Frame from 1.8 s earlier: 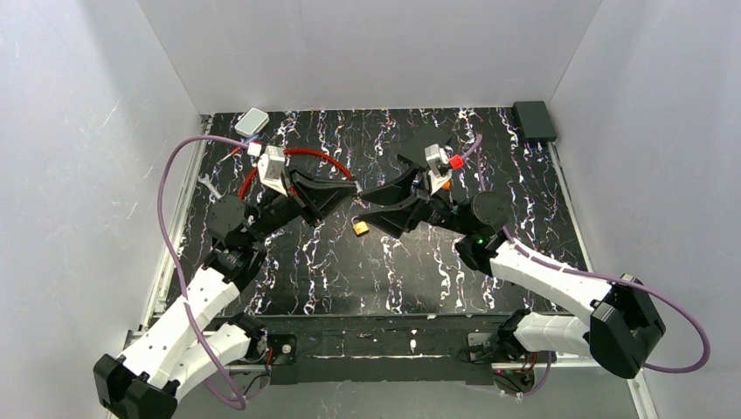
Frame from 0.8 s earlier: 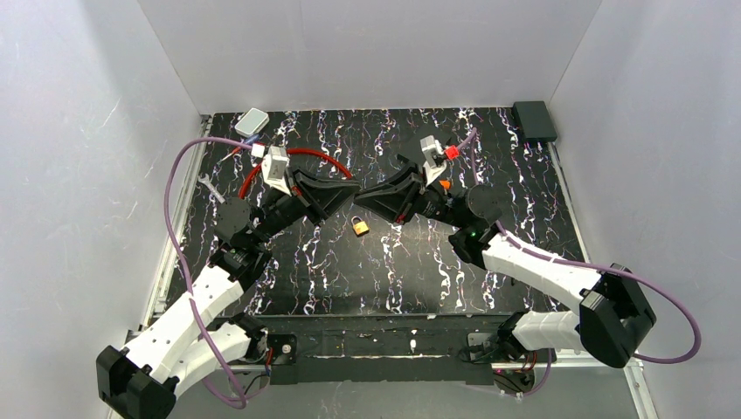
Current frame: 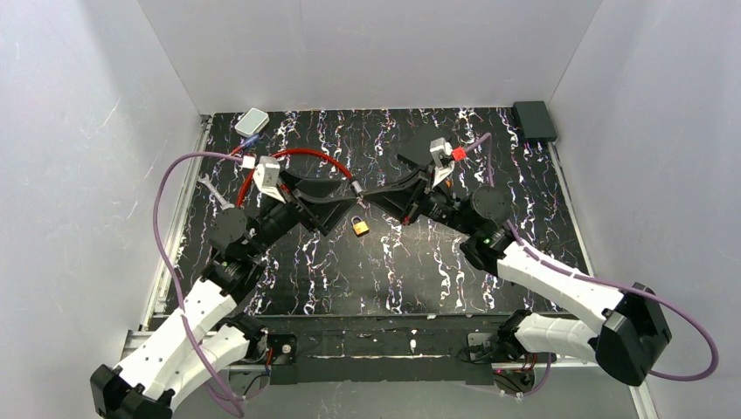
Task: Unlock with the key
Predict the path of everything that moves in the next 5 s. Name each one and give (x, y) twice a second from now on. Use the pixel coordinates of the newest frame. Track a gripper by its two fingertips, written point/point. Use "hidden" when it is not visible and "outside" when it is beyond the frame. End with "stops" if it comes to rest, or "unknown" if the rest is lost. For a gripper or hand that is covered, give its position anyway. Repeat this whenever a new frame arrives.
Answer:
robot's left gripper: (341, 180)/(355, 196) (343, 189)/(366, 202) (339, 199)/(366, 198) (331, 228)/(357, 220) (339, 230)/(359, 221) (348, 228)/(367, 221) (352, 224)/(369, 220) (358, 223)/(367, 221) stops
robot's right gripper: (366, 193)/(366, 193) (383, 200)/(383, 200) (406, 217)/(406, 217) (421, 222)/(421, 222) (426, 228)/(426, 228) (429, 230)/(429, 230) (430, 230)/(430, 230) (432, 231)/(432, 231) (433, 234)/(433, 234) (422, 235)/(422, 235) (408, 238)/(408, 238)

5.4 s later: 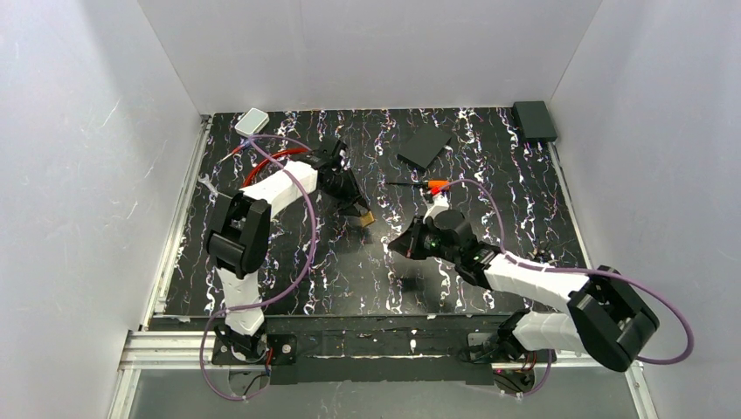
small metal key: (387, 244) (379, 240) (375, 234) (374, 229) (374, 228) (373, 227) (373, 226) (373, 224) (372, 220) hidden hidden
robot's right gripper: (390, 244)/(391, 244) (383, 239)/(383, 239) (375, 231)/(375, 231) (378, 228)/(378, 228) (376, 230)/(376, 230) (375, 228)/(375, 228) (377, 226)/(377, 226) (376, 224)/(376, 224) (374, 221)/(374, 221) stops

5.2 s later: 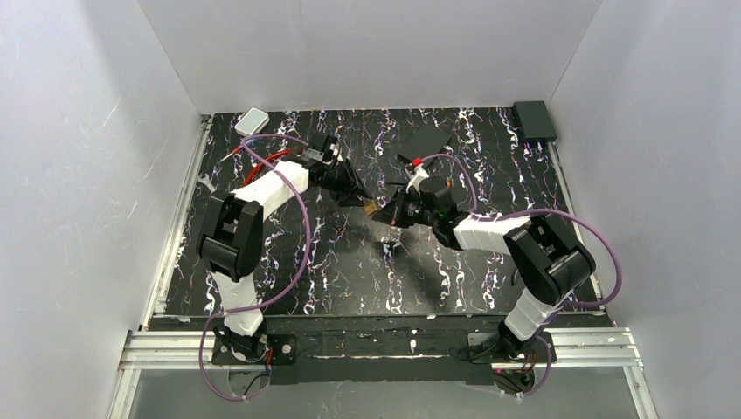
brass padlock: (369, 207) (368, 203) (370, 209) (372, 212) (370, 213) (369, 211) (368, 206) (368, 201) (369, 194) (370, 188) (370, 182)
robot's left gripper: (365, 203)/(371, 199) (365, 199)/(371, 194) (366, 205)/(371, 201) (367, 209)/(372, 204) (366, 209)/(372, 204) (365, 207)/(370, 202) (365, 204)/(370, 200) (366, 197)/(371, 193) (367, 189)/(371, 185) (370, 181)/(374, 177) (368, 175)/(372, 171)
robot's right gripper: (375, 215)/(375, 215) (373, 210)/(373, 210) (373, 216)/(376, 216) (372, 221)/(379, 222) (375, 224)/(377, 224) (374, 220)/(374, 220) (372, 218)/(372, 218) (372, 211)/(372, 211) (373, 204)/(373, 204) (373, 196)/(373, 196) (373, 192)/(373, 192)

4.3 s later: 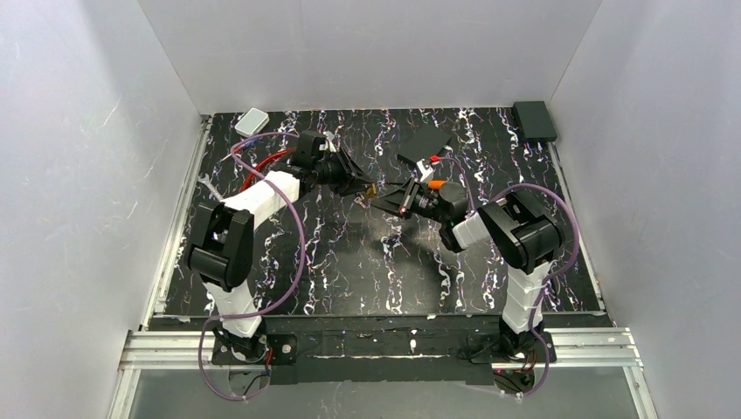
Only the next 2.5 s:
brass padlock: (369, 191) (370, 185) (371, 174) (378, 152) (380, 144) (381, 145)
robot's left gripper: (368, 187)/(373, 183) (368, 178)/(372, 174) (369, 171)/(372, 166) (371, 149)/(372, 145) (373, 146)/(373, 146) (374, 150)/(374, 150)
robot's right gripper: (373, 201)/(373, 201) (373, 195)/(373, 195) (373, 186)/(373, 186) (374, 165)/(374, 165) stops

